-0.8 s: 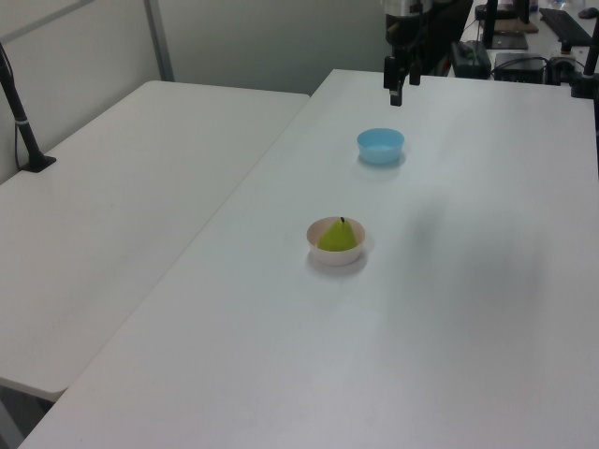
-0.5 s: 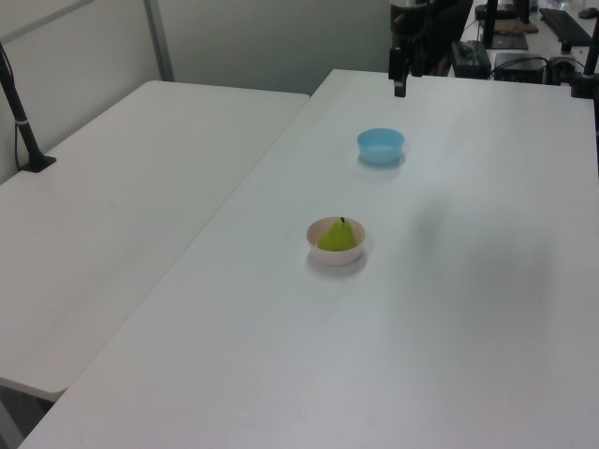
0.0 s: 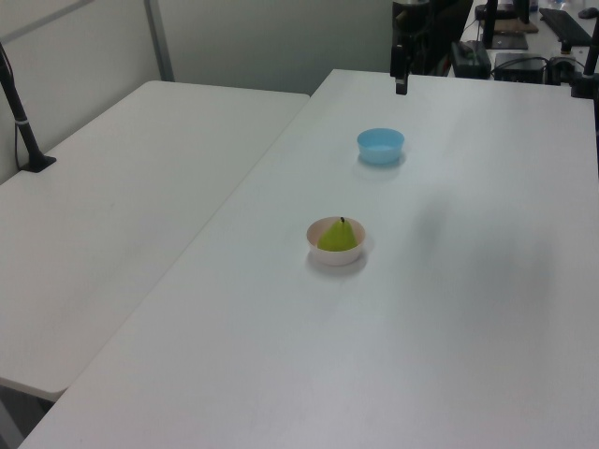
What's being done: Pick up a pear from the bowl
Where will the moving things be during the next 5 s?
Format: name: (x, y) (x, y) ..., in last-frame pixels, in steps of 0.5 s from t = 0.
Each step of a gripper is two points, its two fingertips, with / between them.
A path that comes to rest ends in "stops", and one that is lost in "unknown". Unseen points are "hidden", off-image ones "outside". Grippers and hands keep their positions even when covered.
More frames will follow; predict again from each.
green pear: (337, 238) (337, 238) (337, 238) (337, 238) (337, 238) (337, 238) (335, 234) (334, 182) (353, 159) (366, 172) (370, 185)
gripper: (417, 77)/(402, 95) (417, 77)/(402, 96) (407, 84)/(394, 103) (368, 144)/(360, 167) (350, 201)/(346, 227) (345, 227)/(342, 248) (344, 229)/(342, 246) (334, 173)/(329, 187) (365, 141)/(360, 153) (375, 176)/(371, 189) (373, 151)/(365, 173)

